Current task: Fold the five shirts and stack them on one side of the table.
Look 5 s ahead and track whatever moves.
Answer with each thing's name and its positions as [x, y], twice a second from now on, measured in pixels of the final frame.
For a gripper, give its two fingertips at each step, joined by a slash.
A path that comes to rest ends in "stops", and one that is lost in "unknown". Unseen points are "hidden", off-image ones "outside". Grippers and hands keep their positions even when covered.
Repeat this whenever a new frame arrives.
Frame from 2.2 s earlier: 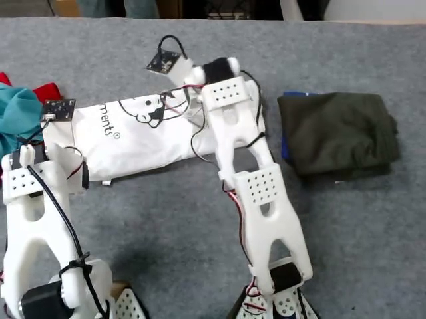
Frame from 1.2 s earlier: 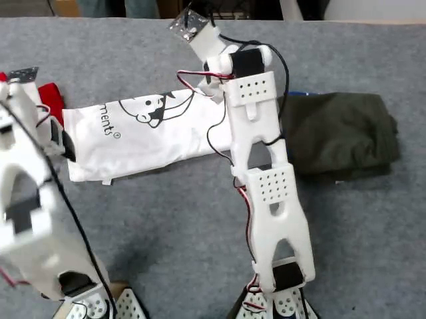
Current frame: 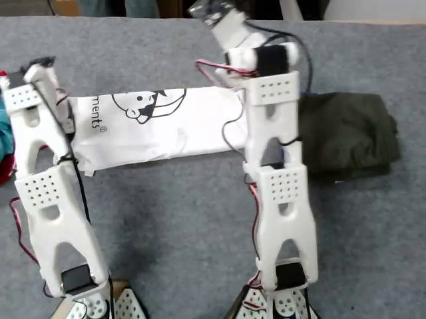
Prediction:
white printed T-shirt: [156, 125] [178, 122] [195, 118] [202, 118] stops
left gripper: [63, 137]/[69, 138] [120, 111]/[126, 112] [196, 112]/[203, 114] [223, 107]/[241, 112] [130, 86]/[150, 88] [65, 116]/[83, 118] [81, 144]/[97, 146] [126, 138]/[143, 140] [142, 129]/[157, 129] [149, 128]/[164, 127] [147, 111]/[163, 108]
right gripper: [237, 83]/[244, 81] [282, 72]/[290, 70] [342, 67]/[350, 68] [366, 65]/[374, 66] [262, 77]/[270, 76] [193, 115]/[200, 112] [238, 95]/[246, 93] [244, 94]/[252, 91] [237, 95]/[246, 92] [250, 98]/[259, 94] [248, 100]/[259, 92]

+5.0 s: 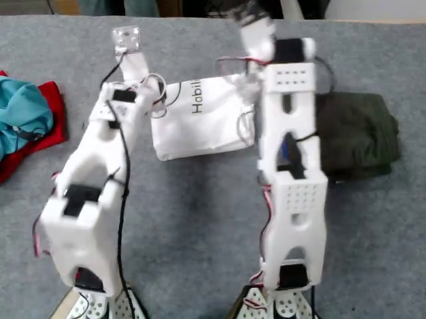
white printed T-shirt: [202, 117] [203, 116] [202, 117] [201, 117] [204, 114] [210, 108] [261, 106] [326, 113] [339, 121] stops
teal printed T-shirt: [15, 117] [15, 117] [15, 117] [15, 117] [15, 117] [15, 117] [15, 117] [15, 117] [15, 117] [24, 120] [44, 127]
left gripper: [146, 110]/[162, 107] [155, 109]/[163, 109] [149, 100]/[161, 101] [133, 90]/[151, 91] [120, 86]/[139, 87] [116, 86]/[135, 87] [111, 87]/[130, 87] [88, 86]/[107, 85] [65, 84]/[85, 82] outside outside
right gripper: [248, 100]/[259, 92] [246, 135]/[250, 111] [251, 134]/[253, 110] [237, 135]/[242, 114] [231, 130]/[238, 114] [239, 113]/[245, 104] [293, 106]/[298, 101] [361, 116]/[366, 111] [359, 118]/[367, 111] [341, 108]/[354, 101] [341, 105]/[357, 102]

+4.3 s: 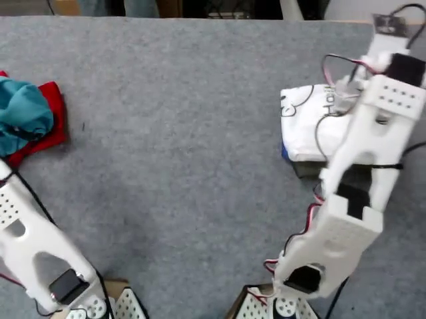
teal printed T-shirt: [15, 117] [35, 124] [55, 130] [70, 142] [84, 154] [87, 156] [136, 143] [155, 140] [161, 141] [160, 142] [83, 157]
left gripper: outside outside [99, 120]/[107, 120] [62, 152]/[73, 153] [17, 191]/[31, 194] [2, 220]/[9, 219] outside outside outside outside outside
right gripper: [341, 109]/[353, 100] [341, 107]/[356, 101] [341, 104]/[359, 102] [252, 125]/[265, 119] [140, 152]/[147, 139] [122, 173]/[127, 166] [204, 138]/[209, 134] [192, 126]/[200, 119] [154, 132]/[163, 124] [117, 152]/[123, 146] [47, 113]/[51, 105]

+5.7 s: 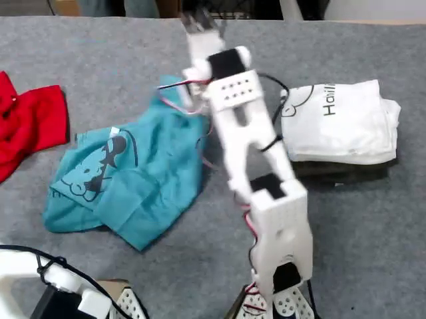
teal printed T-shirt: [130, 173] [134, 173] [140, 173] [155, 179] [157, 181] [157, 181] [157, 181] [157, 181] [157, 181] [157, 181] [152, 181]
left gripper: outside outside [101, 178]/[120, 167] [132, 186]/[146, 187] [111, 197]/[132, 195] [95, 172]/[114, 167] [78, 147]/[97, 139] [68, 131]/[86, 122] [68, 130]/[84, 122] [83, 137]/[96, 132] [73, 135]/[81, 132]
right gripper: [192, 104]/[198, 101] [199, 108]/[206, 105] [210, 108]/[217, 105] [218, 105]/[231, 100] [204, 145]/[208, 129] [221, 142]/[229, 130] [239, 138]/[250, 131] [250, 133]/[263, 129] [251, 125]/[265, 121] [251, 123]/[264, 119] [249, 114]/[263, 110]

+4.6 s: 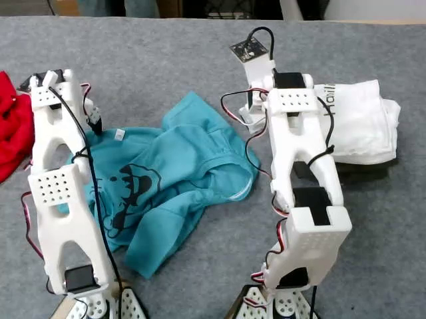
teal printed T-shirt: [157, 181] [150, 181] [140, 183] [132, 184] [133, 186] [138, 187] [142, 189] [145, 190] [148, 191] [148, 189] [149, 186]
left gripper: [87, 138]/[99, 135] [70, 134]/[76, 132] [42, 135]/[49, 133] [21, 139]/[28, 136] [28, 147]/[35, 144] [48, 154]/[56, 152] [53, 161]/[61, 159] [53, 167]/[61, 165] [54, 174]/[61, 171] stops
right gripper: [250, 123]/[264, 119] [249, 112]/[262, 108] [224, 135]/[232, 122] [207, 150]/[212, 131] [223, 135]/[228, 118] [196, 149]/[200, 130] [186, 146]/[191, 131] [184, 136]/[189, 127] [181, 126]/[188, 123] [183, 112]/[190, 109] [185, 98]/[192, 96]

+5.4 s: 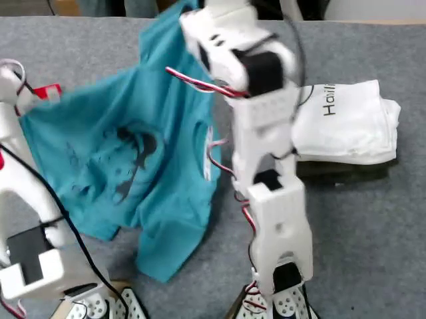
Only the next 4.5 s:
teal printed T-shirt: [136, 143] [163, 83] [176, 156] [163, 140] [165, 136] [171, 162] [171, 164] [172, 165] [168, 165] [162, 166]
left gripper: [18, 117]/[24, 114] [0, 77]/[4, 75] [0, 177]/[2, 174] [27, 87]/[34, 85] [54, 79]/[62, 78] [78, 140]/[85, 138] [80, 161]/[89, 159] [83, 183]/[92, 181] [80, 188]/[90, 186] [44, 178]/[60, 173]
right gripper: [185, 11]/[192, 7] [268, 0]/[280, 0] [321, 0]/[339, 0] [226, 1]/[235, 0] [216, 20]/[224, 18] [231, 96]/[239, 94] [243, 133]/[251, 131] [255, 170]/[263, 168] [250, 184]/[259, 181] [250, 171]/[264, 167]

